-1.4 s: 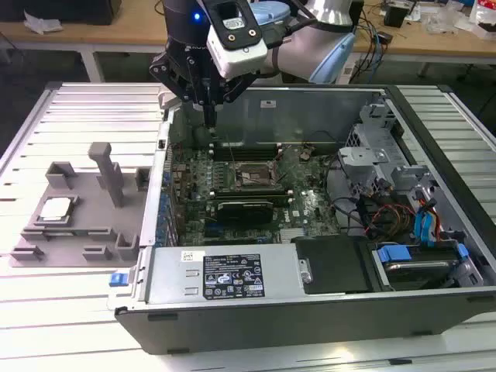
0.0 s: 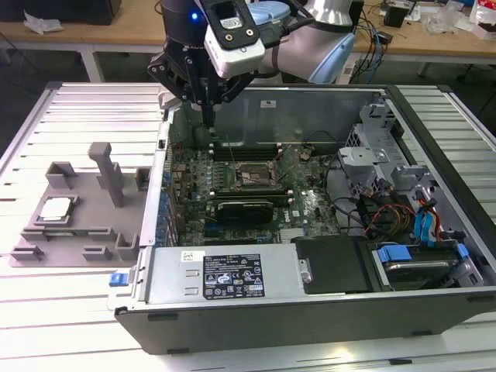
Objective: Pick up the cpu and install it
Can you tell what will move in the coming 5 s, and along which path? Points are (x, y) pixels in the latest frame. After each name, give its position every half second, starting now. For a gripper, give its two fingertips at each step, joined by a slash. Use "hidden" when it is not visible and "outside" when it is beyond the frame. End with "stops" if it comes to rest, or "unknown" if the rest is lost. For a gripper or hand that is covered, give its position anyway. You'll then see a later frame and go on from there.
gripper: (210, 127)/(210, 127) (205, 127)/(204, 127) (198, 127)/(198, 127) (193, 127)/(193, 127) (185, 127)/(185, 127) (178, 127)/(177, 127) (172, 127)/(172, 127) (164, 127)/(163, 127) (158, 126)/(157, 126) (153, 126)/(153, 126) (147, 125)/(146, 125)

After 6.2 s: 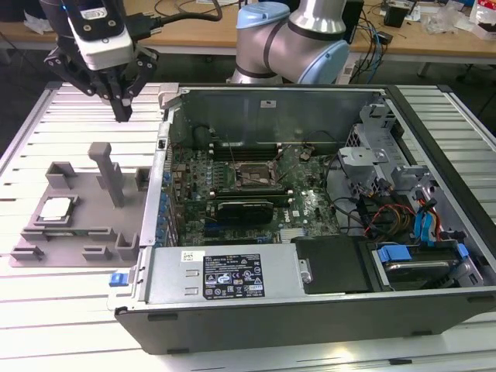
gripper: (125, 123)/(125, 123) (120, 122)/(120, 122) (113, 121)/(112, 121) (106, 120)/(106, 120) (98, 120)/(98, 120) (88, 122)/(87, 122) (82, 124)/(81, 124) (74, 125)/(74, 125) (66, 127)/(66, 127) (62, 128)/(61, 128) (57, 129)/(56, 129)

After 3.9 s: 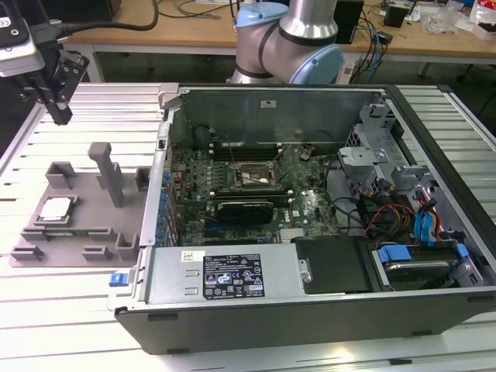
gripper: (68, 126)/(67, 126) (63, 127)/(62, 127) (58, 128)/(57, 128) (53, 129)/(53, 129) (47, 130)/(47, 130) (41, 132)/(40, 132) (37, 137)/(36, 137) (40, 147)/(40, 147) (41, 158)/(41, 158) stops

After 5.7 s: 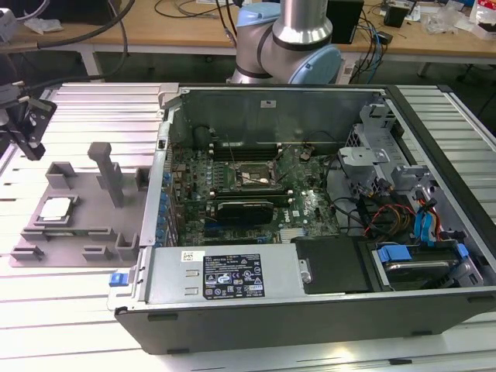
gripper: (42, 161)/(41, 161) (40, 165)/(39, 165) (38, 168)/(37, 168) (35, 170)/(35, 170) (34, 171)/(33, 171) (33, 173)/(32, 173) (32, 176)/(32, 176) (33, 179)/(33, 179) (36, 184)/(36, 184) (37, 186)/(37, 186) (39, 188)/(38, 188)

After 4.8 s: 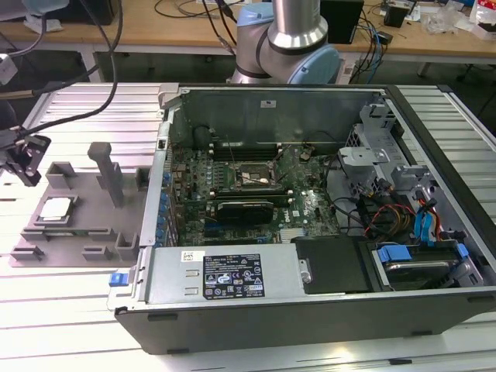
gripper: (38, 187)/(38, 187) (40, 190)/(39, 189) (41, 192)/(41, 192) (44, 196)/(44, 196) (47, 203)/(47, 203) (49, 206)/(48, 206) (52, 207)/(52, 207) (54, 207)/(53, 207) (60, 207)/(47, 207) (68, 206)/(36, 206) (69, 207)/(37, 206)

